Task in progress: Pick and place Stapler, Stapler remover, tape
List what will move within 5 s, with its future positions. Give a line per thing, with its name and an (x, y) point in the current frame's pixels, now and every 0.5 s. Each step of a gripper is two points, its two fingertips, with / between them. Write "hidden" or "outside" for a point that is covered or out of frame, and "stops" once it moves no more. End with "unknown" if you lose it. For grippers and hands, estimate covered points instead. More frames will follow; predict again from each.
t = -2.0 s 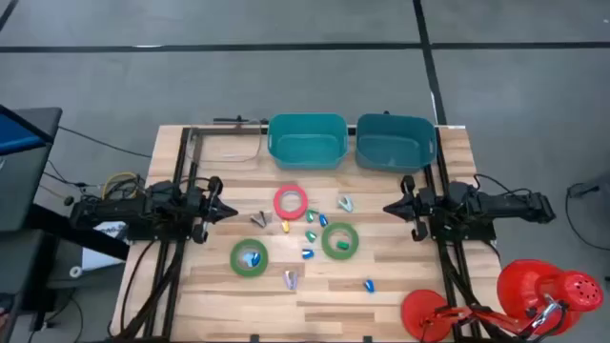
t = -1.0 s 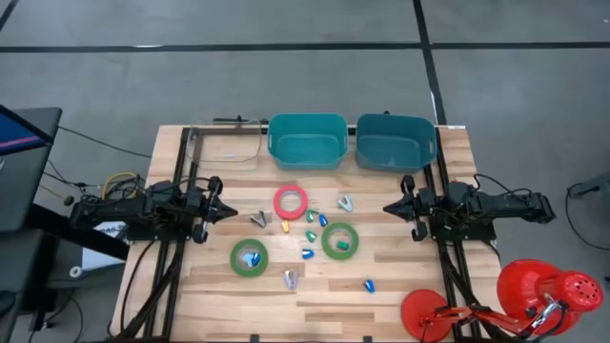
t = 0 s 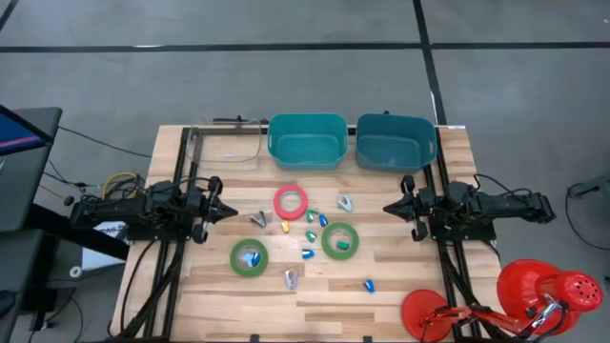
robot's left gripper: (238, 213)/(237, 213) (237, 213)/(237, 213) (238, 213)/(237, 213) (238, 213)/(237, 213) (238, 213)/(237, 213) (238, 213)/(237, 213) (237, 213)/(237, 213) (233, 209)/(233, 209) (234, 204)/(234, 204) (245, 195)/(245, 195) (245, 181)/(245, 182)

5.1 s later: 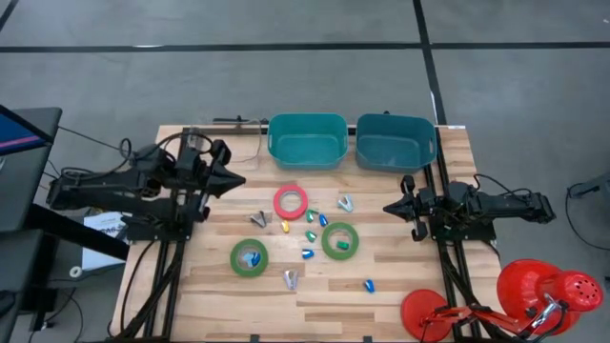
robot's left gripper: (245, 180)/(245, 180) (256, 177)/(255, 178) (265, 175)/(265, 176) (278, 183)/(278, 185) (281, 187)/(278, 201) (273, 193)/(269, 208) (270, 199)/(265, 213) (269, 205)/(264, 219) (268, 207)/(263, 220) (264, 207)/(259, 220) (263, 209)/(259, 219)

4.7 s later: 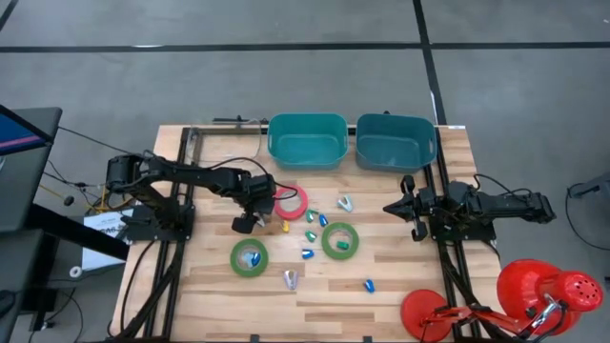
grey staple remover: (258, 220) (258, 220) (258, 220) (259, 220) (259, 220) (259, 220) (262, 220) (262, 218) (262, 211) (266, 194) (264, 166)
robot's left gripper: (264, 207)/(259, 220) (262, 211)/(259, 218) (262, 211)/(260, 217) (264, 210)/(260, 220) (265, 213)/(263, 219) (264, 213)/(263, 217) (263, 215)/(263, 215) (259, 216)/(259, 216) (263, 205)/(263, 205) (262, 194)/(262, 194) (263, 156)/(263, 156)

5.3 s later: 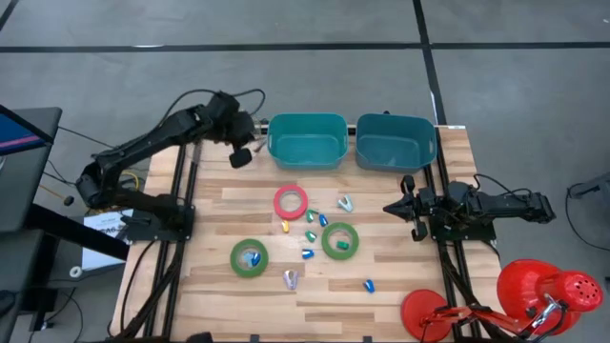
grey staple remover: (258, 144) (246, 131) (242, 141) (240, 150) (238, 152) hidden hidden (238, 152) stops
robot's left gripper: (253, 138)/(253, 139) (239, 125)/(239, 125) (236, 122)/(236, 123) (235, 120)/(237, 125) (249, 132)/(251, 137) (269, 161)/(269, 167) (276, 193)/(275, 199) (272, 224)/(270, 230) (269, 236)/(267, 242) (259, 249)/(256, 255) (254, 247)/(249, 260)

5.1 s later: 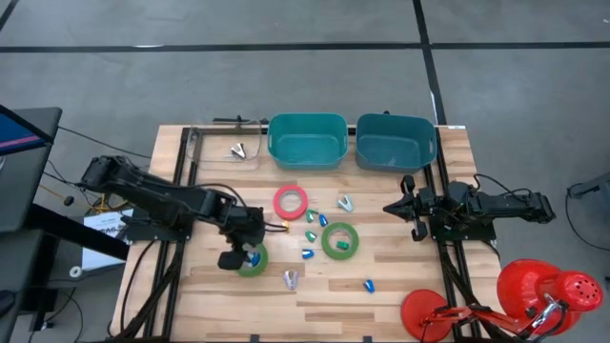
robot's left gripper: (254, 249)/(249, 263) (260, 254)/(254, 267) (260, 251)/(255, 263) (256, 250)/(252, 261) (254, 256)/(248, 266) (253, 256)/(248, 265) (251, 257)/(248, 263) (251, 259)/(249, 262) (250, 260)/(250, 260) (249, 259)/(249, 259) (250, 249)/(250, 249)

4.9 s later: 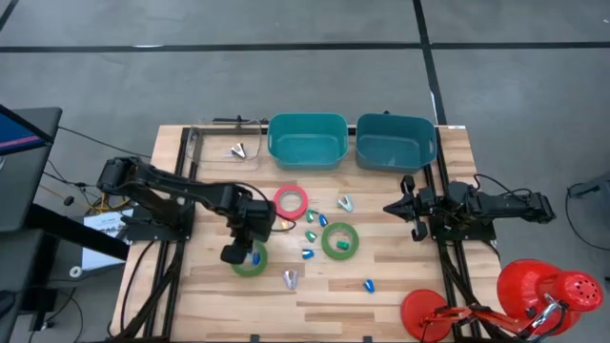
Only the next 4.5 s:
light blue staple remover: (251, 254) (259, 233) (266, 193) (255, 154) (248, 140) hidden hidden (245, 152) hidden hidden
robot's left gripper: (250, 252)/(250, 252) (264, 230)/(264, 230) (270, 189)/(270, 189) (256, 150)/(256, 150) (247, 135)/(247, 135) (249, 139)/(249, 139) (249, 139)/(250, 139) (251, 140)/(256, 143) (261, 152)/(265, 157) (273, 176)/(275, 183)

